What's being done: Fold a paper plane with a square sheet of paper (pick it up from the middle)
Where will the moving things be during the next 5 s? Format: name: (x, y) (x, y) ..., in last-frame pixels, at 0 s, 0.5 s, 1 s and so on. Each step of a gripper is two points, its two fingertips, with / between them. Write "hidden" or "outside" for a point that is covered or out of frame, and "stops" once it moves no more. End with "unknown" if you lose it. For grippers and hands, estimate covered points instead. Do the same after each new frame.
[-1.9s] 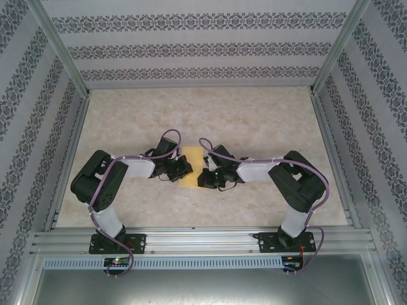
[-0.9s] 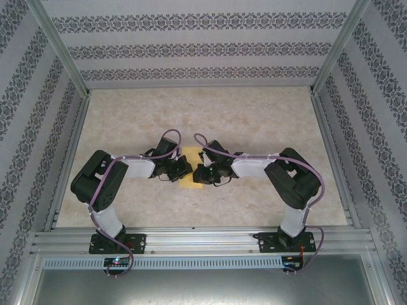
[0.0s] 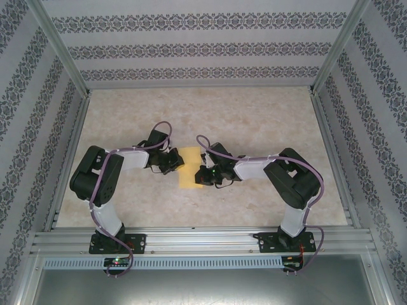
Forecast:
robot's left gripper: (183, 165)/(183, 164) (177, 157)/(177, 157) (191, 162)/(191, 162) (192, 170)/(193, 170) (192, 170)/(192, 170) (192, 170)/(192, 170) (192, 170)/(192, 170) (192, 170)/(192, 170) (191, 170)/(192, 169) (189, 165)/(190, 164) (190, 172)/(190, 171)

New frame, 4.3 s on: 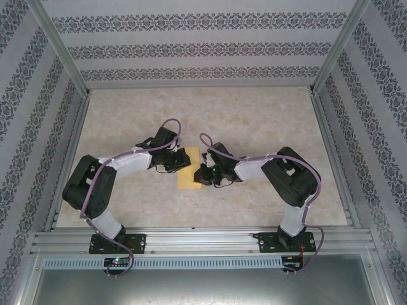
robot's left gripper: (189, 165)/(190, 165) (189, 172)/(190, 172) (189, 171)/(189, 171) (186, 170)/(187, 169) (180, 167)/(181, 166) (180, 160)/(182, 159) (188, 169)/(189, 169) (188, 169)/(189, 168) (188, 169)/(190, 168) stops
robot's right gripper: (194, 181)/(195, 181) (194, 181)/(194, 181) (194, 181)/(194, 181) (194, 181)/(194, 181) (194, 181)/(194, 181) (194, 181)/(194, 181) (193, 181)/(194, 181) (202, 190)/(202, 190) (199, 171)/(203, 173) (196, 170)/(200, 173) (193, 169)/(196, 171)

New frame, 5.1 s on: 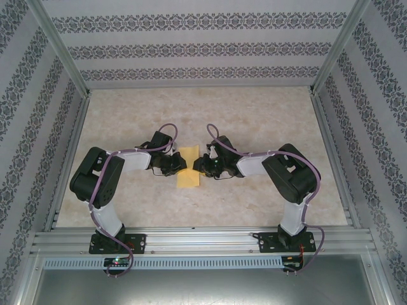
yellow paper: (188, 167) (204, 157) (220, 152) (237, 152) (214, 174) (210, 173) (205, 170) stops
robot's left gripper: (185, 169)/(186, 168) (182, 161)/(184, 160) (167, 149)/(171, 147) (151, 150)/(156, 148) (139, 153)/(146, 149) (168, 156)/(175, 153) (190, 158)/(195, 156) (197, 162)/(200, 161) (196, 165)/(198, 165) stops
robot's right gripper: (193, 169)/(196, 171) (199, 168)/(199, 168) (233, 148)/(234, 148) (239, 158)/(239, 158) (192, 180)/(202, 178) (208, 179)/(210, 180) (201, 177)/(204, 179) (218, 172)/(223, 175) (216, 179)/(222, 182) stops

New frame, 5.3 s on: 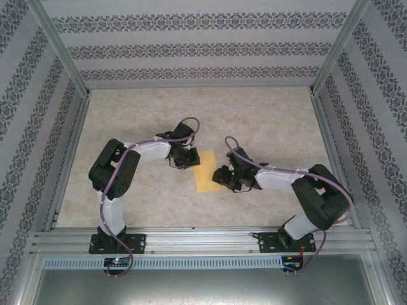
robot's right gripper: (214, 180)/(220, 183) (213, 179)/(219, 183) (206, 174)/(211, 177) (204, 170)/(210, 173) (205, 156)/(213, 160) (211, 173)/(214, 174) (211, 172)/(216, 175) (211, 170)/(215, 174) (213, 172)/(219, 176) (212, 177)/(219, 180) (207, 177)/(214, 181)

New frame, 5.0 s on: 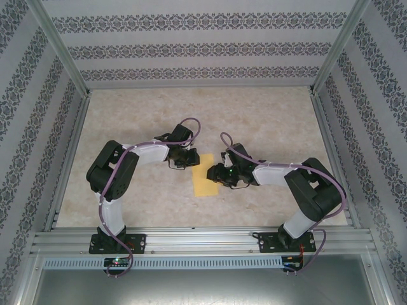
robot's left gripper: (195, 164)/(198, 164) (196, 164)/(198, 164) (196, 164)/(198, 164) (196, 164)/(198, 164) (196, 164)/(198, 164) (196, 164)/(198, 164) (195, 166)/(199, 165) (191, 173)/(198, 173) (197, 191)/(208, 198) (202, 192)/(212, 203) (201, 188)/(205, 192)
robot's right gripper: (207, 177)/(214, 181) (209, 173)/(217, 176) (211, 173)/(221, 177) (210, 178)/(218, 182) (208, 178)/(215, 181) (203, 166)/(210, 170) (206, 167)/(210, 170) stops

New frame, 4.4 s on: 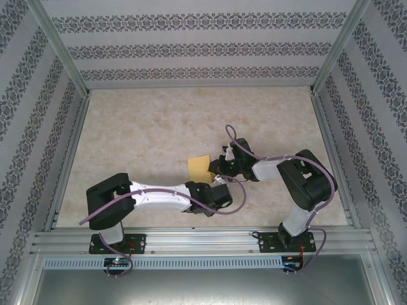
robot's left gripper: (203, 193)/(213, 204) (200, 188)/(206, 194) (200, 191)/(200, 192) (194, 189)/(195, 189) (194, 186)/(194, 186) (193, 179)/(193, 179) (192, 180)/(193, 180) (191, 184)/(191, 184) stops
robot's right gripper: (208, 170)/(208, 171) (207, 170)/(209, 171) (209, 168)/(213, 171) (203, 158)/(205, 159) (203, 167)/(205, 168) stops

